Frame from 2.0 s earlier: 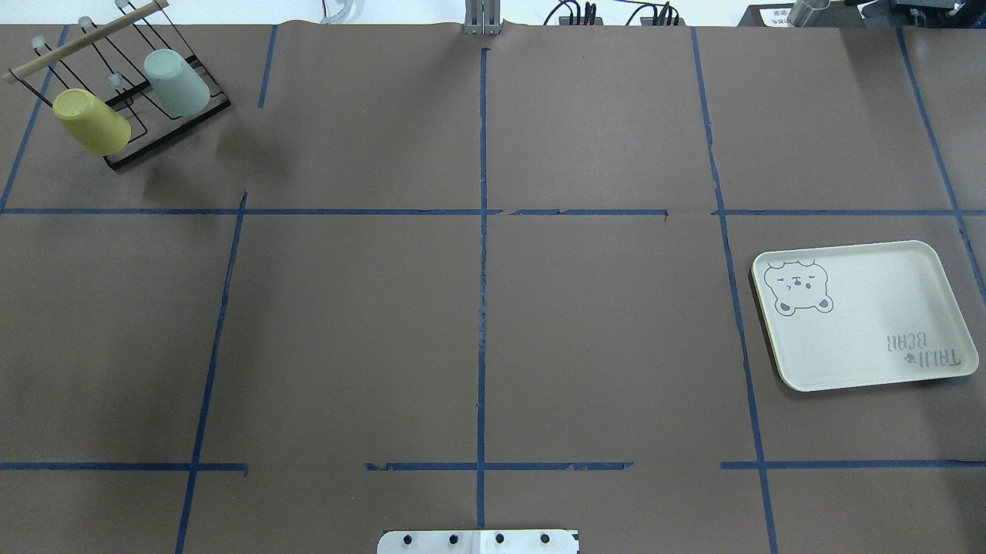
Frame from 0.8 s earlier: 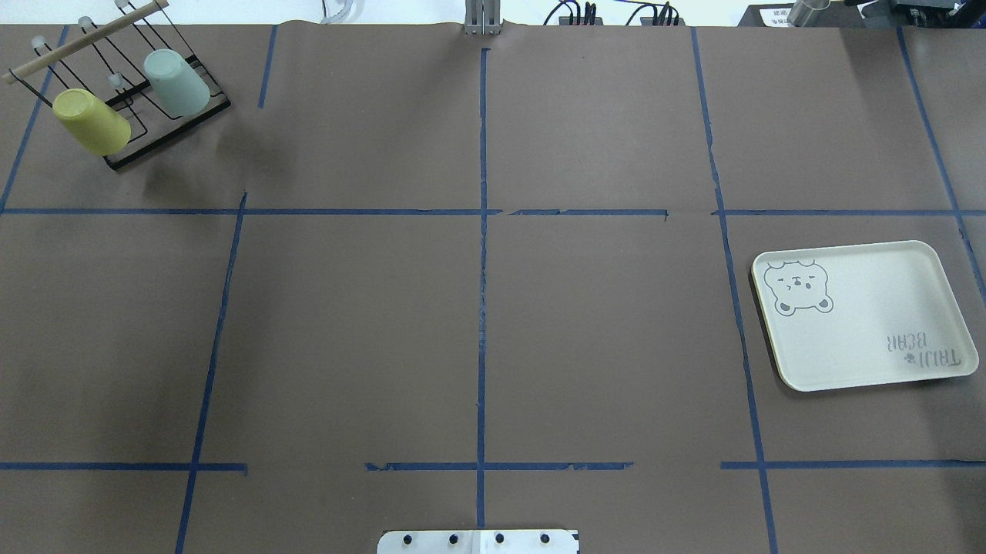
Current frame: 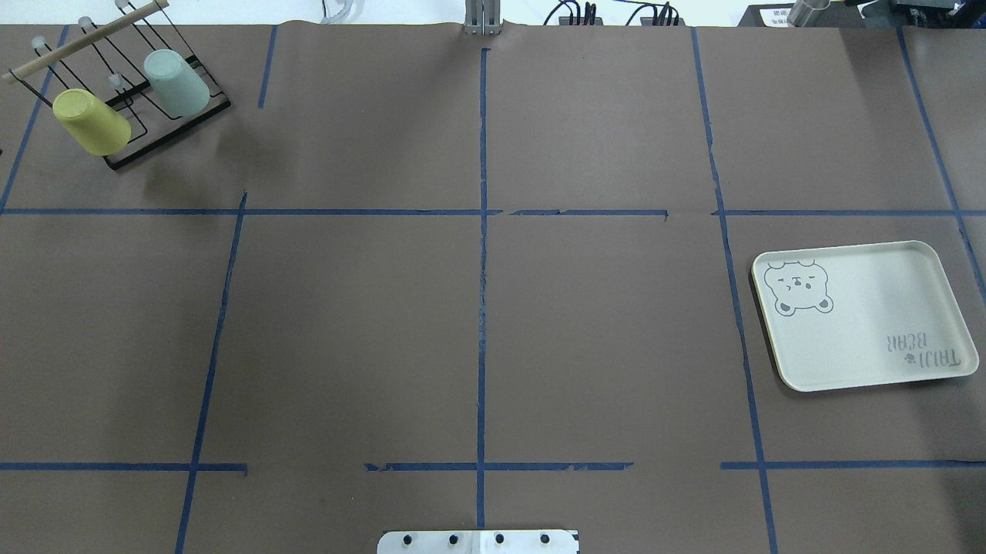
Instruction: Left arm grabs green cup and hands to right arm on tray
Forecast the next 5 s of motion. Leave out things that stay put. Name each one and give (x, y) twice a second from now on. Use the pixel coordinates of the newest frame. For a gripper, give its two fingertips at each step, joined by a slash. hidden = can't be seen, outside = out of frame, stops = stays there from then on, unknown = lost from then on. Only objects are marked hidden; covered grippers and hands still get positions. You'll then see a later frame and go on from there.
robot's left gripper: outside (50, 90)/(116, 86) (121, 62)/(189, 58) (130, 36)/(195, 37) (130, 42)/(193, 41) (132, 51)/(194, 50) (134, 64)/(195, 63) (140, 76)/(199, 75) (147, 79)/(197, 78) (147, 69)/(190, 67) (121, 52)/(171, 49)

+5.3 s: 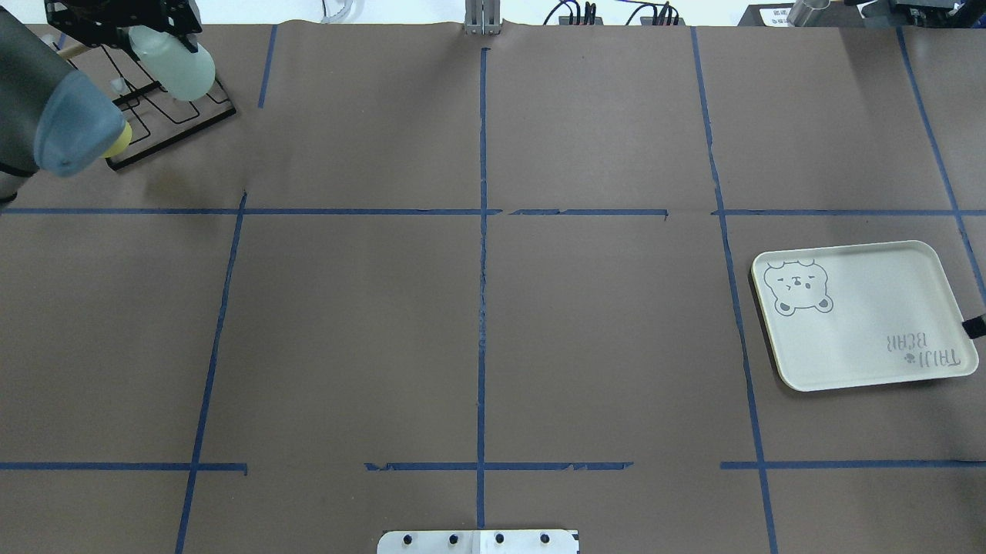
pale green cup: (173, 62) (297, 134) (396, 180) (447, 219) (444, 276) (439, 306) stops
robot's left gripper: (147, 58)/(197, 51) (274, 139)/(317, 119) (397, 198)/(428, 162) (435, 237)/(449, 190) (431, 305)/(437, 255) (430, 331)/(431, 279) stops
robot's right gripper: (964, 332)/outside (752, 309)/(802, 311) (592, 303)/(637, 323) (563, 318)/(591, 346) (555, 274)/(570, 312) (523, 268)/(539, 310) (495, 277)/(511, 321) (475, 265)/(490, 312) (471, 239)/(485, 289) (462, 253)/(478, 301) (447, 264)/(463, 308)

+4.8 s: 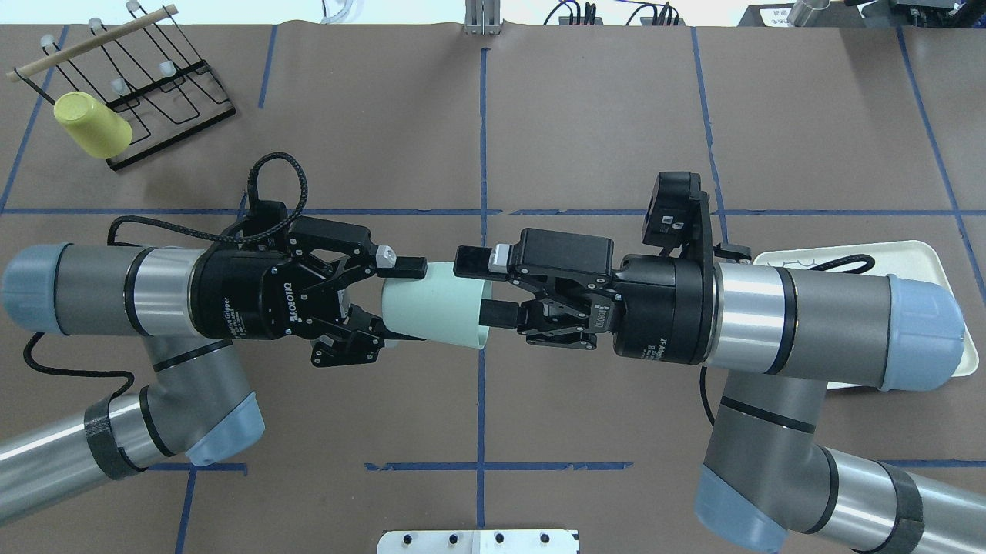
pale green cup: (437, 303) (439, 305) (439, 309) (439, 310) (450, 307) (496, 273) (607, 236) (714, 227) (830, 225) (884, 243) (892, 275)
robot's left gripper: (431, 326)/(429, 271) (433, 327)/(430, 272) (433, 326)/(431, 271) (422, 335)/(418, 257) (420, 323)/(413, 243) (410, 313)/(402, 236) (403, 300)/(397, 227) (400, 273)/(405, 212) (364, 232)/(383, 188) (308, 202)/(342, 171) (281, 186)/(321, 161)
robot's right gripper: (455, 261)/(471, 308) (436, 276)/(447, 305) (437, 287)/(439, 295) (440, 292)/(441, 295) (452, 291)/(452, 293) (506, 262)/(506, 264) (611, 220)/(611, 222) (691, 218)/(692, 220) (818, 204)/(819, 205) (890, 263)/(892, 263) (881, 285)/(884, 285)

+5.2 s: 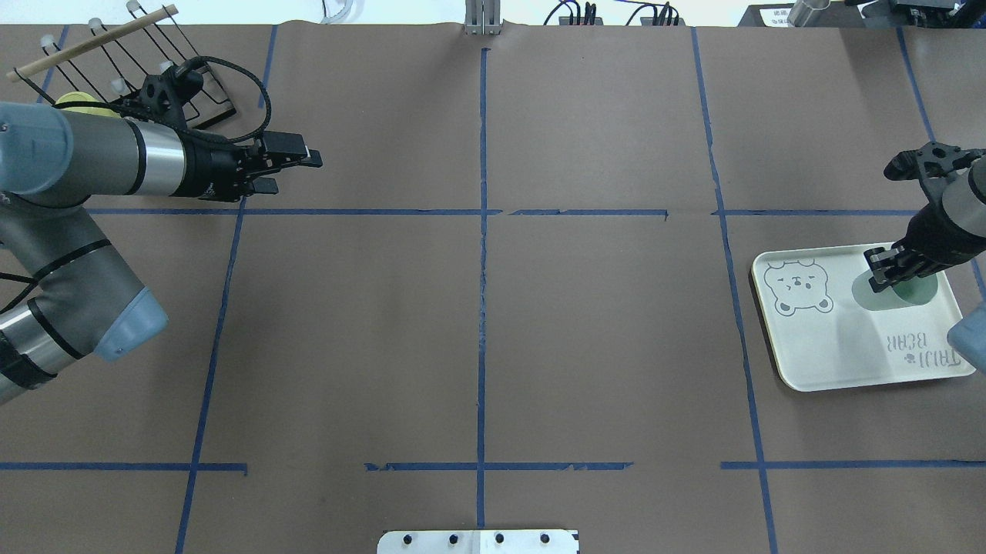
pale green cup: (895, 288) (885, 296) (873, 297) stops
robot's left gripper: (280, 186)/(320, 161) (280, 186)/(320, 161) (278, 184)/(319, 159) (249, 174)/(291, 152) (117, 170)/(164, 167) outside outside outside outside outside outside
robot's right gripper: (873, 288)/(875, 288) (865, 297)/(868, 297) (850, 299)/(875, 295) (882, 252)/(940, 245) (984, 233)/outside outside outside outside outside outside outside

